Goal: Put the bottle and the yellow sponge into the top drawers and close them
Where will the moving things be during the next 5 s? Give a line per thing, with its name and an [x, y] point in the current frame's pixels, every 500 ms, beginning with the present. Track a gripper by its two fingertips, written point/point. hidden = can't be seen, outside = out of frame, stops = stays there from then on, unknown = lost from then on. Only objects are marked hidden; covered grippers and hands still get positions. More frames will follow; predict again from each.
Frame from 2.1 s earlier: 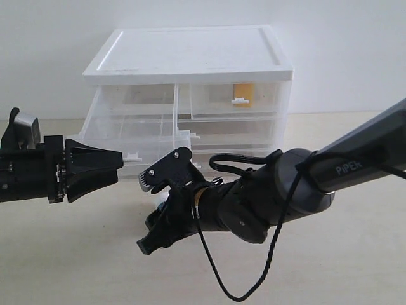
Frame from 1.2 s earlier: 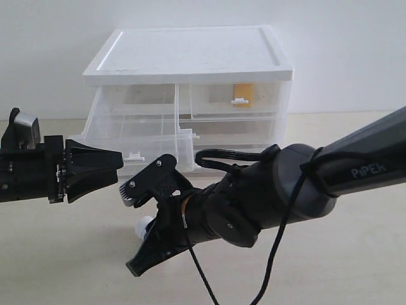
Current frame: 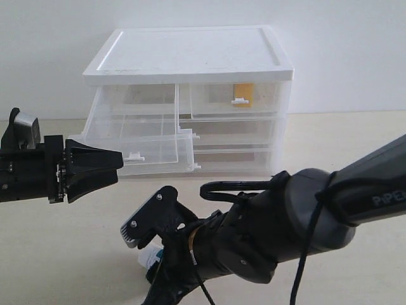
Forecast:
white bottle with teal label: [170, 266] [176, 269] [159, 197] [140, 81] [147, 130] [143, 117] [142, 108] [143, 109] [143, 111] [143, 106] [145, 99]
small clear plastic drawer: [136, 135] [136, 135] [136, 135] [136, 135] [136, 134] [136, 122] [136, 113] [135, 112] [135, 114] [137, 110] [139, 104]
robot's left gripper: [118, 176]/[124, 159] [118, 176]/[124, 159] [118, 176]/[124, 159] [118, 176]/[124, 159] [119, 176]/[124, 160] [119, 158]/[123, 147] [117, 98]/[120, 91] [118, 111]/[120, 105] [114, 113]/[114, 112] [109, 110]/[109, 109] [110, 90]/[111, 89]
robot's right gripper: [153, 282]/[174, 255] [164, 285]/[180, 264] [134, 209]/[155, 188] [119, 92]/[143, 79] [123, 110]/[154, 93] [165, 57]/[176, 52] [209, 136]/[218, 131] [194, 157]/[204, 152] [160, 149]/[160, 148] [182, 109]/[182, 109] [178, 85]/[178, 85]

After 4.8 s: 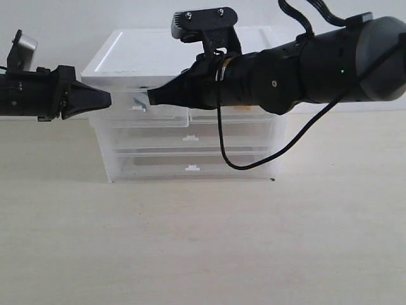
robot's left gripper: [111, 99]/[112, 98] [112, 89]/[113, 88] [94, 95]/[95, 94] [91, 187]/[91, 185] [91, 189]/[91, 188] [24, 160]/[26, 162] outside outside outside outside outside
robot's right gripper: [179, 89]/[179, 89] [183, 98]/[183, 98] [222, 98]/[222, 98] [284, 159]/[285, 159] stops

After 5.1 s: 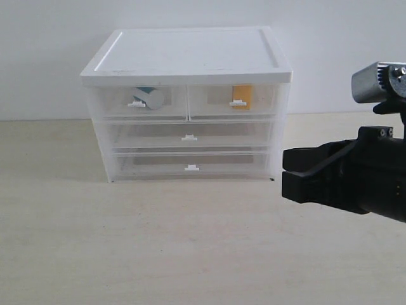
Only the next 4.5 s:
robot's right gripper: [287, 157]/[287, 157] [287, 157]/[287, 157] [287, 157]/[287, 157] [287, 157]/[287, 157] outside outside outside stops

